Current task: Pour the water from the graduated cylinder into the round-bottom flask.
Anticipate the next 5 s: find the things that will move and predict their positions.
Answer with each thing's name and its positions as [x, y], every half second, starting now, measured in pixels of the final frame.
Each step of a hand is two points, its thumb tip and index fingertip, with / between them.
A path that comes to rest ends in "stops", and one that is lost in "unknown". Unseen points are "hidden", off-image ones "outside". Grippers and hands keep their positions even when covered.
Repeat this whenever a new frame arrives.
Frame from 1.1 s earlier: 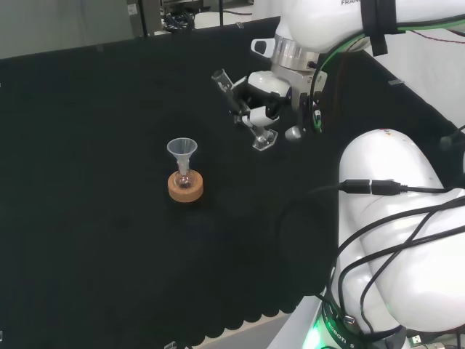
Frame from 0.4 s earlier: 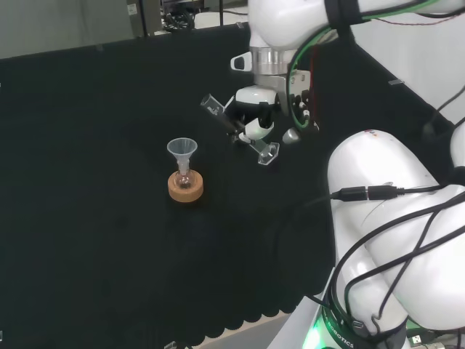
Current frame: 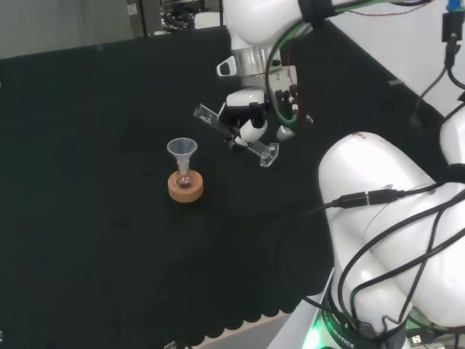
clear graduated cylinder: [236, 135] [237, 138] [237, 142] [238, 145] [240, 141] [237, 142] [236, 140] [237, 136] [236, 133] stops
white and black robot hand: [232, 143]/[224, 129] [233, 147]/[224, 133] [235, 153]/[224, 138] [238, 156]/[224, 141] [240, 153]/[225, 137] [238, 152]/[222, 137] [238, 151]/[222, 136] [238, 148]/[222, 134] [237, 145]/[221, 132] stops

